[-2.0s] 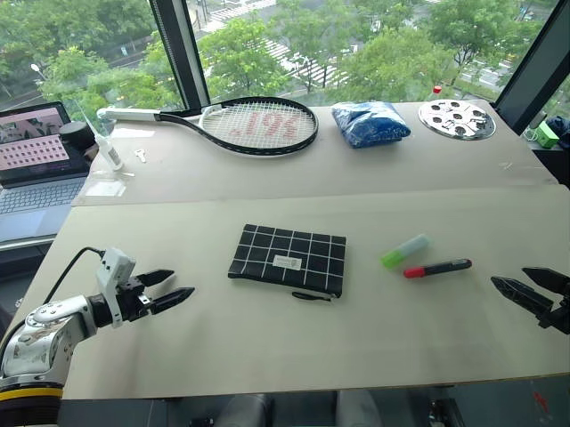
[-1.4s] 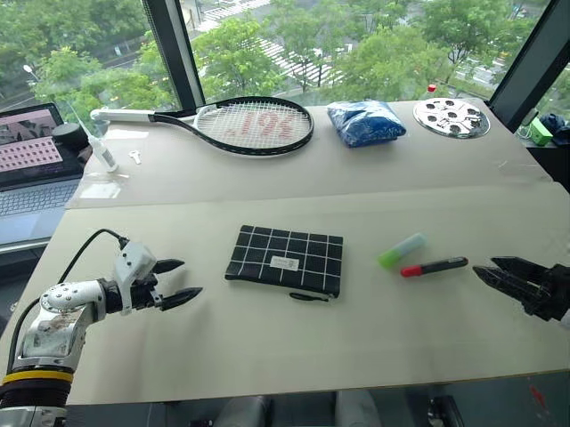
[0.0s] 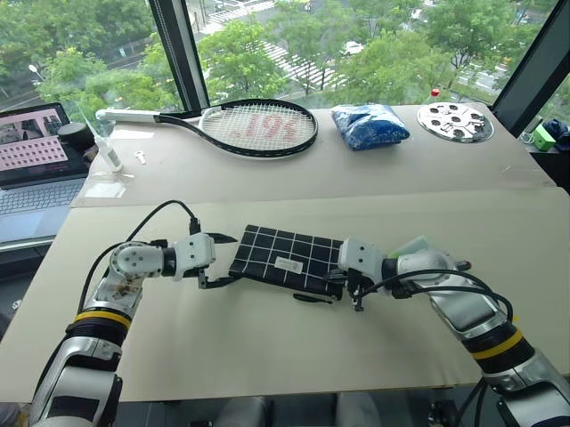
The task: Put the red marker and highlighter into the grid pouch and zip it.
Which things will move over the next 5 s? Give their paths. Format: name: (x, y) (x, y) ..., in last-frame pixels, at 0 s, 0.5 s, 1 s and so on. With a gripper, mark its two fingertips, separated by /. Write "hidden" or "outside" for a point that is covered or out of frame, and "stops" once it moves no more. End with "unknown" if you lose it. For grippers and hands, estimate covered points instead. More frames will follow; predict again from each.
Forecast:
black grid pouch: (289, 262) (289, 262) (288, 252) (281, 222) (290, 207) (294, 207) (293, 209) (290, 211) (296, 208) (297, 206) (302, 208)
red-capped marker: (437, 268) (437, 268) (437, 268) (432, 264) (430, 263) stops
green highlighter: (404, 251) (404, 251) (404, 251) (399, 247) hidden hidden hidden (395, 244) stops
left gripper: (238, 240)/(243, 276) (247, 263)/(248, 270) (247, 259)/(248, 264) (245, 242)/(247, 246) (256, 232)/(258, 236) (262, 232)/(263, 235) stops
right gripper: (323, 277)/(326, 282) (322, 276)/(324, 281) (337, 228)/(325, 243) (369, 204)/(348, 221) (355, 217)/(332, 231) (343, 222)/(328, 231) (327, 225)/(324, 228) (305, 229)/(302, 232) (281, 230)/(279, 234) (273, 236)/(270, 240) (387, 228)/(376, 251)

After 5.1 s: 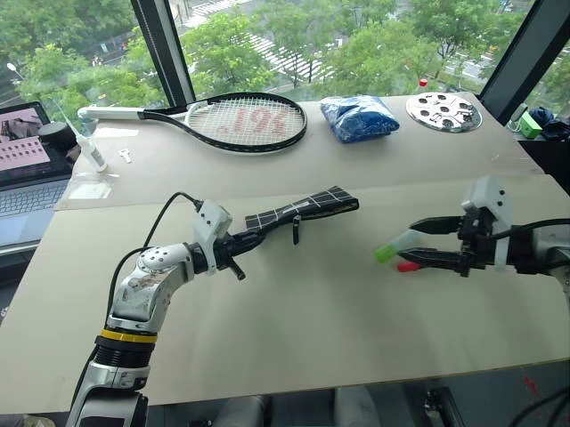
black grid pouch: (303, 209) (307, 212) (305, 213) (301, 212) (305, 212) (310, 213) (312, 215) (312, 215) (303, 215) (289, 212) (285, 198)
red-capped marker: (427, 261) (427, 261) (427, 261) (428, 266) (397, 240) (370, 218) (366, 216) (369, 217) (352, 220) (328, 222) hidden
right gripper: (410, 227)/(397, 254) (439, 236)/(431, 262) (433, 249)/(429, 268) (433, 264)/(432, 272) (402, 238)/(401, 245) (374, 215)/(374, 222) (370, 212)/(370, 219) (373, 214)/(373, 220) (352, 218)/(352, 224) (321, 219)/(321, 225) (305, 206)/(305, 213)

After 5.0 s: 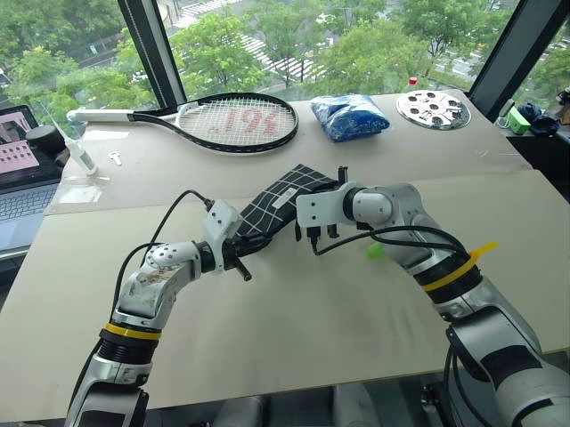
black grid pouch: (285, 198) (289, 218) (291, 211) (303, 212) (303, 215) (300, 216) (300, 215) (303, 215) (305, 215) (303, 215) (292, 212)
green highlighter: (388, 242) (388, 242) (388, 242) (388, 242) (388, 242) (389, 244) (383, 241) (367, 225) (353, 213) (350, 218) (340, 217)
right gripper: (305, 206)/(305, 213) (301, 218)/(305, 230) (332, 197)/(337, 226) (393, 223)/(396, 251) (384, 227)/(389, 252) (379, 236)/(387, 257) (375, 235)/(380, 250) (363, 219)/(365, 233) (352, 208)/(352, 220) (348, 212)/(348, 226) (329, 212)/(330, 224)

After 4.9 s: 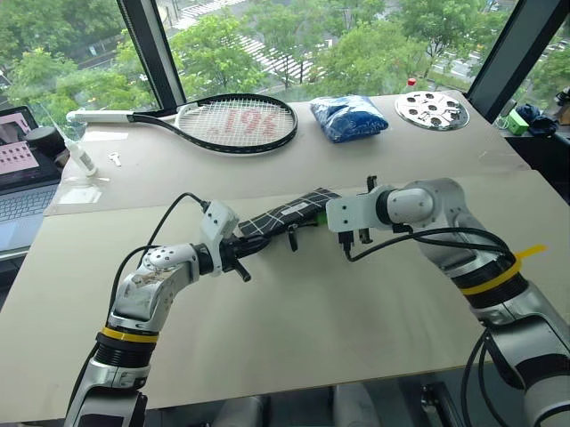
black grid pouch: (294, 213) (285, 212) (286, 214) (291, 215) (297, 215) (304, 216) (309, 219) (314, 221) (335, 235) (346, 238) (338, 240)
left gripper: (269, 237)/(271, 240) (268, 238)/(269, 242) (266, 241)/(268, 244) (267, 239)/(269, 242) (269, 236)/(270, 240) (270, 234)/(271, 237) (273, 234)/(274, 238) (277, 235)/(279, 239) (293, 240)/(294, 244) (305, 246)/(306, 250) (257, 235)/(274, 254)
right gripper: (337, 212)/(338, 224) (304, 213)/(306, 226) (294, 216)/(298, 232) (302, 208)/(305, 231) (295, 218)/(290, 239) (288, 228)/(275, 247) (313, 236)/(308, 242) (366, 230)/(364, 235) (430, 229)/(419, 241) (458, 230)/(442, 247) (456, 231)/(438, 246)

